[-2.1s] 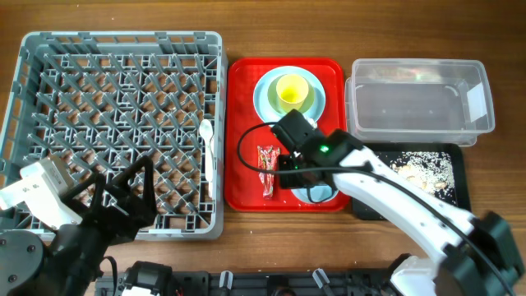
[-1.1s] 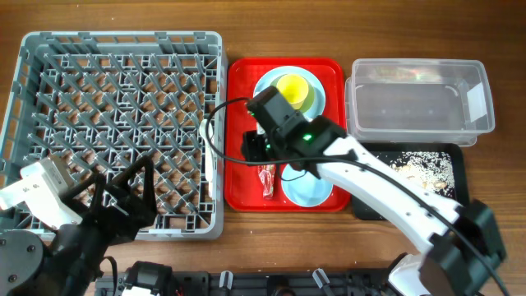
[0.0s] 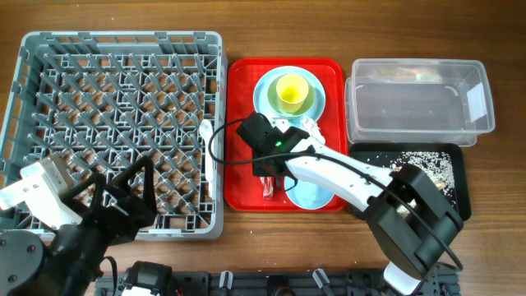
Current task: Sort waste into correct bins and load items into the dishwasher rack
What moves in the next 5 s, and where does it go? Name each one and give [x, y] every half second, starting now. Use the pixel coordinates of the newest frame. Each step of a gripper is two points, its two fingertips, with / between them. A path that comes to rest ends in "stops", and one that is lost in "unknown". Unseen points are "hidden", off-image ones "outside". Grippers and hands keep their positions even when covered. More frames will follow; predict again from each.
red snack wrapper: [267, 170] [266, 171] [265, 172] [265, 172] [265, 172] [265, 172] [297, 155] [347, 129] [396, 104] [394, 102] [385, 105]
robot's right gripper: [263, 163]/[279, 162] [258, 159]/[274, 159] [258, 159]/[272, 159] [255, 157]/[272, 158] [256, 156]/[279, 160] [258, 162]/[276, 168] [262, 163]/[265, 164] [282, 127]/[282, 127] [411, 87]/[411, 87] [421, 75]/[435, 97] [364, 76]/[386, 86]

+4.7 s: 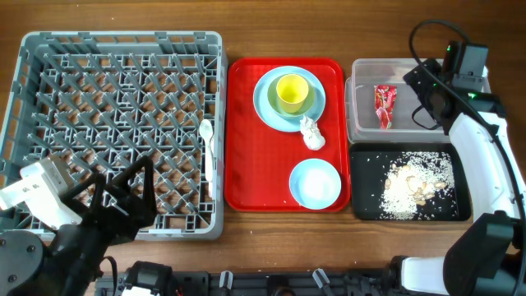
crumpled white napkin: [311, 133] hidden hidden hidden hidden hidden [406, 113] stops
robot's left gripper: [104, 171]/[149, 156] [104, 171]/[149, 156] [104, 171]/[149, 156] [104, 171]/[149, 156] [104, 171]/[149, 156] [104, 171]/[149, 156] [104, 171]/[149, 156] [104, 171]/[149, 156] [104, 171]/[149, 156] [104, 171]/[149, 156] [141, 176]/[167, 167]
robot's right gripper: [413, 72]/[432, 97] [317, 99]/[342, 101] [294, 145]/[327, 135] [311, 148]/[313, 147] [390, 79]/[391, 80] [408, 92]/[445, 110] [432, 111]/[479, 135] [458, 180]/[512, 202] [447, 193]/[499, 215] [443, 198]/[494, 221] [443, 198]/[494, 221]

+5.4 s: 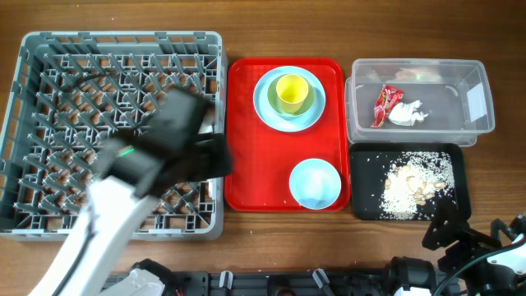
light blue bowl: [315, 183] [315, 183] [292, 178] [273, 172] [269, 170] [268, 170] [267, 172] [265, 174] [266, 168] [259, 144] [236, 106]
robot's left gripper: [223, 161]/[234, 159] [299, 195]/[309, 197] [274, 174]/[284, 177] [259, 155]/[262, 156] [268, 160]/[306, 168] [287, 177]/[302, 182] [286, 181]/[295, 184] [288, 181]/[290, 182] [282, 187]/[282, 187] [308, 102]/[308, 102] [209, 10]/[209, 10]

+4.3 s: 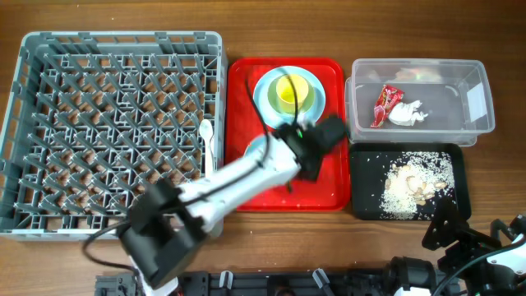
light blue bowl: [269, 159] [246, 121] [222, 84] [203, 53] [199, 56] [201, 66] [200, 66] [199, 68] [198, 69] [193, 74] [193, 74]
robot's left gripper: [292, 168]/[292, 168] [244, 21]/[244, 21] [203, 36]/[203, 36] [198, 38]/[198, 38] [190, 44]/[190, 43] [158, 56]/[158, 54] [210, 34]/[210, 34] [216, 57]/[216, 57] [194, 64]/[194, 64] [171, 58]/[171, 58] [208, 68]/[208, 68]

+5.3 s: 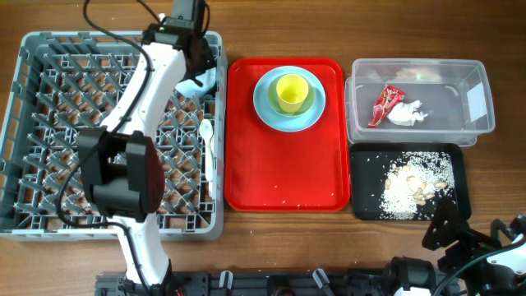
yellow cup: [292, 92] [292, 92] [292, 92] hidden hidden hidden hidden [208, 92] [191, 108] stops
robot's left gripper: [194, 67]/[194, 67] [161, 69]/[161, 69] [223, 67]/[239, 63] [305, 93]/[314, 95] [305, 93]/[311, 94] [298, 94]/[298, 94] [244, 48]/[245, 48] [211, 80]/[211, 80] [187, 97]/[187, 97] stops

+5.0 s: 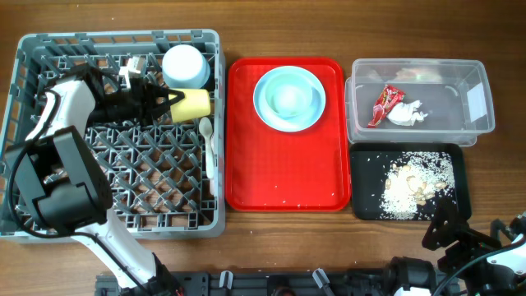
yellow cup: [190, 104] [181, 108] [173, 111] [172, 115] [173, 116] [172, 117] [172, 118] stops
robot's left gripper: [184, 96]/[184, 96] [178, 98]/[178, 98] [164, 120]/[163, 94] [131, 118]/[158, 96] [180, 95]/[194, 90] [185, 107]/[185, 107] [156, 111]/[156, 111] [172, 106]/[172, 106] [147, 117]/[147, 117] [196, 79]/[213, 75] [296, 99]/[312, 103]

